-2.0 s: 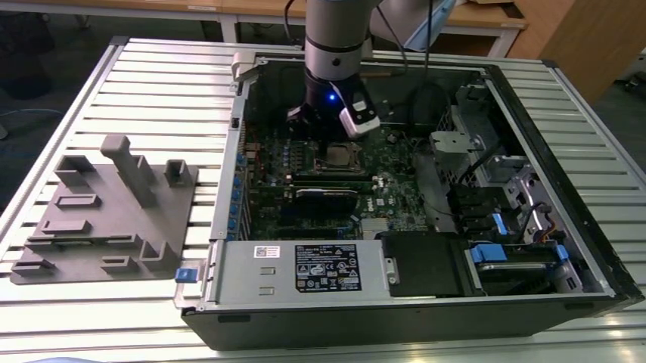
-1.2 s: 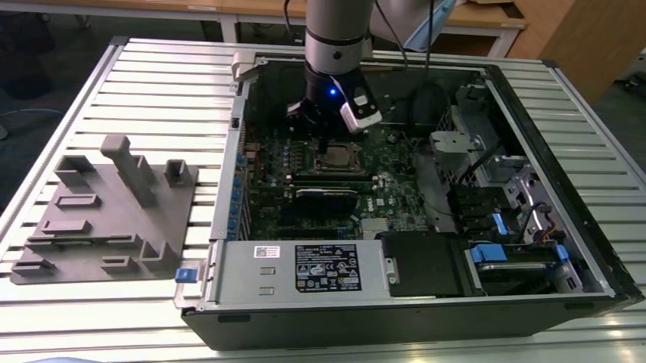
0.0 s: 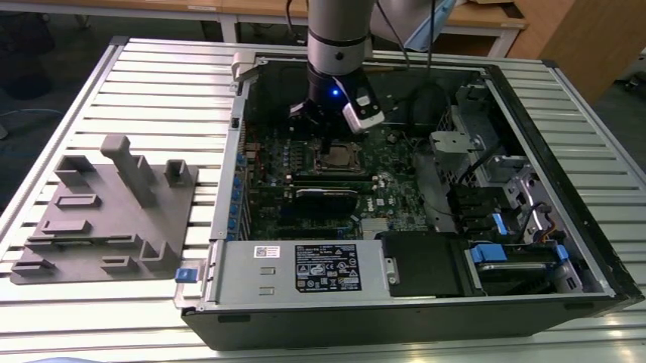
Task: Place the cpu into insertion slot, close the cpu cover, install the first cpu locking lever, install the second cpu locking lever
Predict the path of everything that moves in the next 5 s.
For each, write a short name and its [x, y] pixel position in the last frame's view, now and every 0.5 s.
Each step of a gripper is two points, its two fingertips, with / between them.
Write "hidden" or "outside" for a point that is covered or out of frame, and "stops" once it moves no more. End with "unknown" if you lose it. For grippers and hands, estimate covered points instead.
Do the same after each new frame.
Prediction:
gripper: [326, 150]/[326, 150] [332, 151]/[332, 151] [340, 151]/[339, 151] stops

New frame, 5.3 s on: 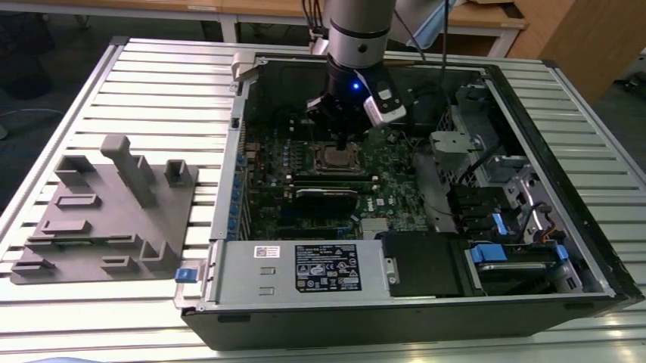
gripper: [341, 146]/[341, 146] [342, 142]/[342, 142] [343, 137]/[343, 137] [343, 135]/[343, 135] [343, 135]/[343, 135] [339, 135]/[338, 135] [332, 135]/[332, 135] [324, 135]/[324, 135] [316, 135]/[316, 135] [311, 135]/[311, 135] [308, 135]/[307, 135]

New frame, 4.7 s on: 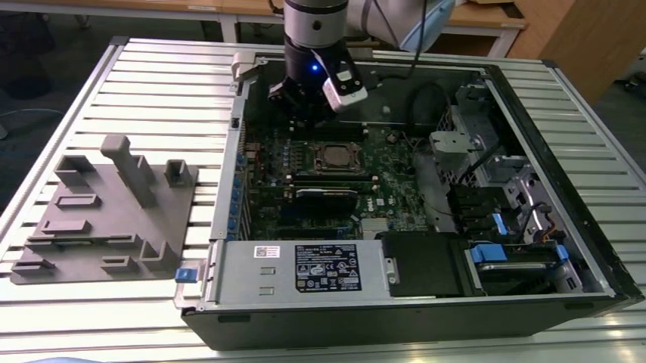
gripper: [310, 135]/[310, 135] [306, 135]/[306, 135] [305, 135]/[305, 135] [305, 135]/[305, 135] [304, 134]/[304, 134] [303, 132]/[302, 132] [300, 130]/[300, 130] [299, 127]/[298, 127] [299, 124]/[298, 124] stops

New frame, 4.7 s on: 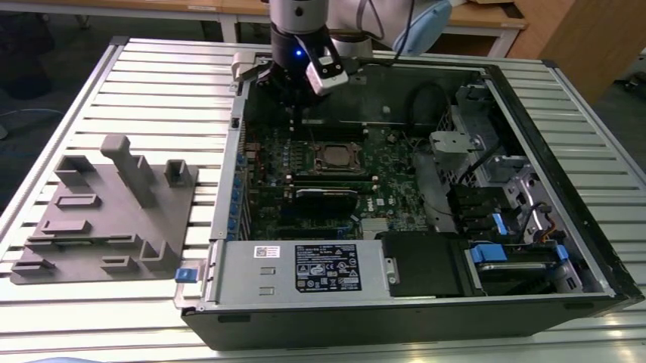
metal cpu locking lever: [311, 131] [311, 131] [311, 131] [311, 131] [315, 129] [322, 130] [331, 133] stops
gripper: [299, 121]/[298, 121] [299, 121]/[299, 121] [302, 121]/[302, 121] [305, 121]/[305, 121] [311, 121]/[311, 121] [317, 122]/[317, 122] [321, 122]/[321, 122] [322, 122]/[321, 122] [324, 124]/[323, 124] [327, 126]/[327, 125] [330, 127]/[329, 127]

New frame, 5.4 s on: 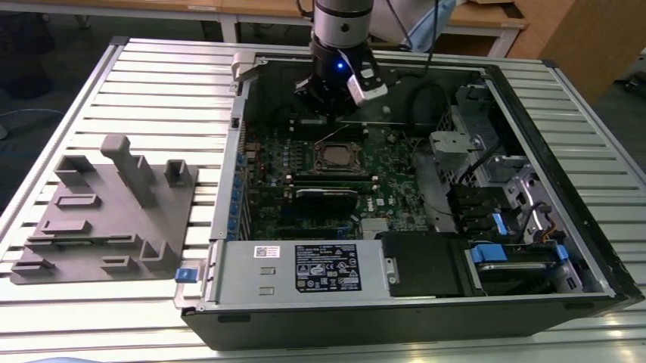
gripper: [331, 129]/[330, 129] [331, 131]/[331, 130] [332, 131]/[332, 131] [332, 129]/[332, 129] [334, 130]/[334, 130] [336, 131]/[336, 131] [338, 132]/[338, 132] stops

